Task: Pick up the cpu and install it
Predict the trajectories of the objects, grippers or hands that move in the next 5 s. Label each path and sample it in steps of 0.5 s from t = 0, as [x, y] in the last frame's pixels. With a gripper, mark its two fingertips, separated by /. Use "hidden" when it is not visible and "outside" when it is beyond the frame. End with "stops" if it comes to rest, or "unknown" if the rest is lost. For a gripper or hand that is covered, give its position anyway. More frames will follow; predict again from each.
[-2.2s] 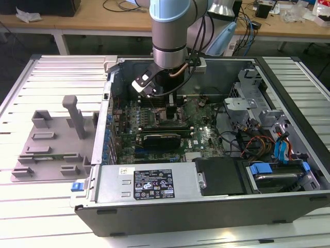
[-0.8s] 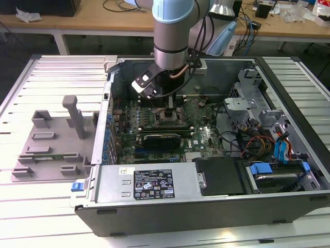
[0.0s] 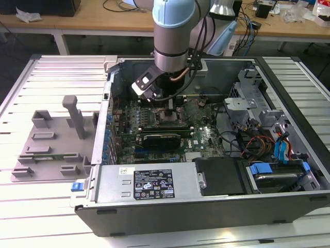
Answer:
gripper: [169, 115]/[168, 115] [168, 116]/[168, 116] [168, 116]/[168, 116] [169, 114]/[169, 114] [169, 113]/[169, 113] [169, 110]/[169, 110] [169, 107]/[169, 107] [169, 106]/[169, 106] stops

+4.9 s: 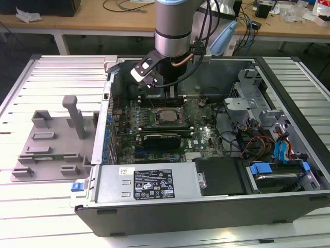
gripper: [169, 105]/[169, 105] [170, 102]/[170, 102] [170, 102]/[170, 101] [172, 102]/[172, 101] [176, 101]/[176, 101] [182, 101]/[182, 101] [192, 101]/[192, 101] [200, 101]/[200, 101] [204, 101]/[204, 101] [205, 105]/[205, 104] [204, 106]/[204, 106]

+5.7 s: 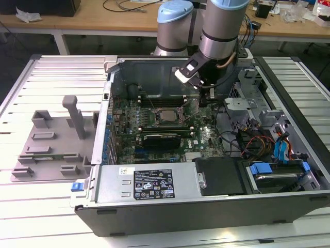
metal CPU socket cover: [190, 110] [184, 110] [178, 111] [172, 112] [168, 115] stops
gripper: [202, 106]/[202, 106] [201, 106]/[201, 106] [193, 105]/[193, 105] [186, 105]/[186, 105] [182, 105]/[182, 104] [177, 105]/[177, 105] [177, 105]/[177, 105] [176, 105]/[176, 105] [175, 106]/[175, 105] stops

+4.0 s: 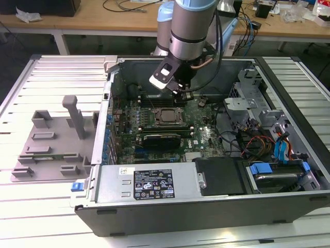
gripper: [175, 106]/[175, 105] [174, 106]/[174, 106] [173, 107]/[173, 107] [173, 108]/[173, 108] [173, 109]/[172, 109] [172, 110]/[172, 110] [172, 111]/[172, 111] [172, 111]/[172, 111] [176, 112]/[176, 112] [178, 112]/[177, 112] [173, 114]/[173, 114]

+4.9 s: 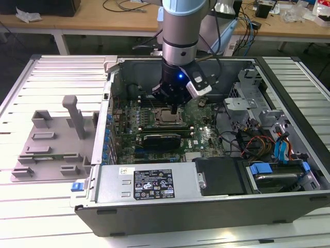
gripper: [173, 113]/[173, 113] [170, 115]/[170, 115] [164, 116]/[164, 116] [160, 117]/[160, 117] [160, 117]/[160, 117] [160, 117]/[160, 118] stops

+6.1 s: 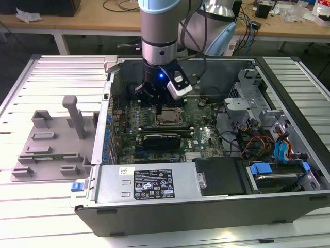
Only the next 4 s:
gripper: [160, 113]/[159, 113] [169, 113]/[169, 113] [172, 111]/[172, 111] [172, 109]/[172, 109] [171, 109]/[171, 109] [171, 109]/[171, 109] [171, 109]/[171, 109] [171, 108]/[171, 108] [172, 102]/[172, 102]

